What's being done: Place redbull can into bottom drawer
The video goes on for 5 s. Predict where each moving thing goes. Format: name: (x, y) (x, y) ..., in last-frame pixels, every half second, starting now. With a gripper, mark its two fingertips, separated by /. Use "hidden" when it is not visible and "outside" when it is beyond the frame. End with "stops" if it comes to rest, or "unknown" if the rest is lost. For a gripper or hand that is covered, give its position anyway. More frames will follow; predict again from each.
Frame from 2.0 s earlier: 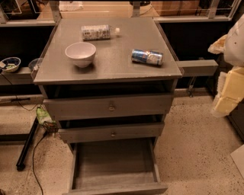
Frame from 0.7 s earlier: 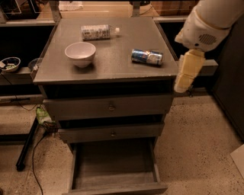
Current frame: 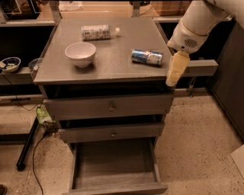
gripper with yellow fingers: (170, 84)/(168, 45) (167, 80)/(165, 43) (160, 71)/(157, 37) (153, 68)/(151, 36) (146, 66)/(144, 35) (150, 69)/(148, 39) (151, 70)/(149, 41) (148, 71)/(146, 43) (145, 71)/(144, 46) (144, 69)/(143, 50) (144, 65)/(144, 53)

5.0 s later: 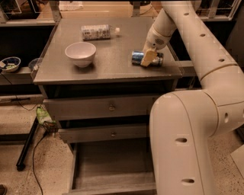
blue and silver Red Bull can: (148, 59) (148, 59) (148, 56) (151, 51) (154, 42) (160, 37) (167, 38) (168, 56) (159, 78) (158, 83) (155, 100)
gripper with yellow fingers: (144, 65)/(144, 53) (144, 65)/(144, 53) (145, 63)/(145, 51) (147, 58)/(146, 45) (149, 50)/(149, 35) (155, 46)/(154, 29) (161, 47)/(160, 28) (161, 66)/(160, 45) (152, 86)/(153, 67) (152, 92)/(152, 73) (149, 108)/(149, 90)

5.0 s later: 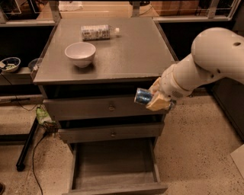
blue and silver Red Bull can: (155, 100) (152, 106) (144, 110) (144, 109) (142, 118) (140, 129) (138, 133) (134, 139) (133, 143) (131, 148) (128, 156)
gripper with yellow fingers: (149, 108)/(149, 90) (146, 114)/(147, 97) (138, 117)/(139, 101) (138, 117)/(139, 100) (136, 126)/(137, 110) (134, 136)/(135, 121) (133, 140)/(134, 125) (129, 145)/(131, 131) (128, 149)/(130, 135) (126, 154)/(128, 141) (123, 162)/(126, 149)

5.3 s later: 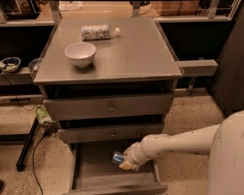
blue and silver Red Bull can: (126, 161) (126, 162) (126, 162) (126, 162) (125, 165) (124, 169) (123, 171) stops
gripper with yellow fingers: (121, 167)/(124, 154) (121, 167)/(124, 155) (122, 166)/(124, 155) (122, 166)/(124, 155) (121, 169)/(124, 159) (119, 173)/(122, 163) (119, 175)/(122, 166) (118, 175)/(121, 167) stops

